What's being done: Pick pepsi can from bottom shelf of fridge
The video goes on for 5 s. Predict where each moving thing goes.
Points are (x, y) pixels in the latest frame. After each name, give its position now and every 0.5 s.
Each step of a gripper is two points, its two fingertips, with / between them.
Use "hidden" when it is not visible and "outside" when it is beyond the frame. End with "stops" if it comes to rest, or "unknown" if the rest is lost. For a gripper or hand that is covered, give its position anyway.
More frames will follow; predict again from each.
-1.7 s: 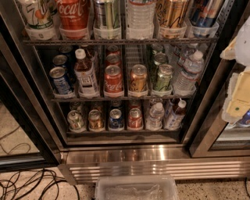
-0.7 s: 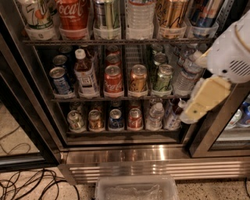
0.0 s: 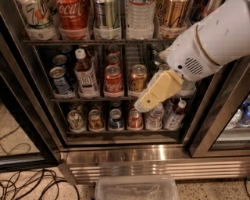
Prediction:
robot gripper: (137, 108)/(160, 55) (129, 109)/(154, 57) (114, 117)/(141, 69) (94, 128)/(126, 86) (75, 139)/(110, 103) (72, 153)/(109, 115) (67, 181)/(108, 144) (71, 196)/(115, 162) (74, 194)/(119, 164) (77, 187)/(123, 161) (88, 175)/(133, 159)

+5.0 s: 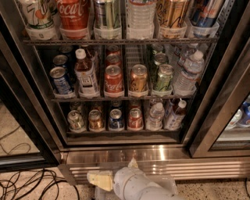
robot gripper: (88, 175)/(133, 159) (95, 164)/(141, 154) (97, 160)/(143, 152) (95, 160)/(142, 153) (94, 159)/(141, 153) (92, 157)/(138, 151) (88, 151)/(132, 146) (85, 146)/(128, 142) (88, 143)/(128, 140) (93, 139)/(127, 137) (97, 134)/(127, 134)

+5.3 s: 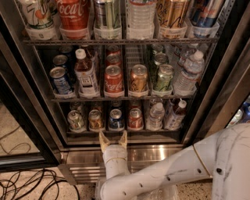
robot gripper: (100, 131)/(125, 131) (100, 127)/(124, 127) (103, 127)/(121, 126) (104, 127)/(119, 126) (102, 127)/(122, 127) (100, 127)/(125, 126) (102, 125)/(127, 123) (104, 122)/(129, 121) (104, 119)/(128, 118) (104, 117)/(128, 115) (104, 115)/(127, 113)

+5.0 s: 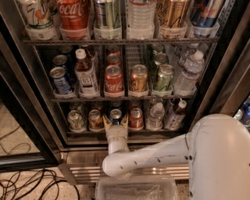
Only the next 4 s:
blue pepsi can: (116, 119) (116, 119) (116, 119) (119, 117) (121, 116) (120, 123) (115, 132) (116, 133) (118, 137)
blue pepsi can: (116, 108) (116, 108) (116, 108) (116, 109) (116, 114) (116, 118) stops
robot gripper: (104, 115)/(127, 113) (106, 115)/(126, 113) (108, 114)/(125, 113) (110, 113)/(128, 112) (112, 112)/(130, 112) (110, 120)/(129, 118) (104, 130)/(123, 127) (105, 132)/(124, 128) (107, 136)/(126, 131)

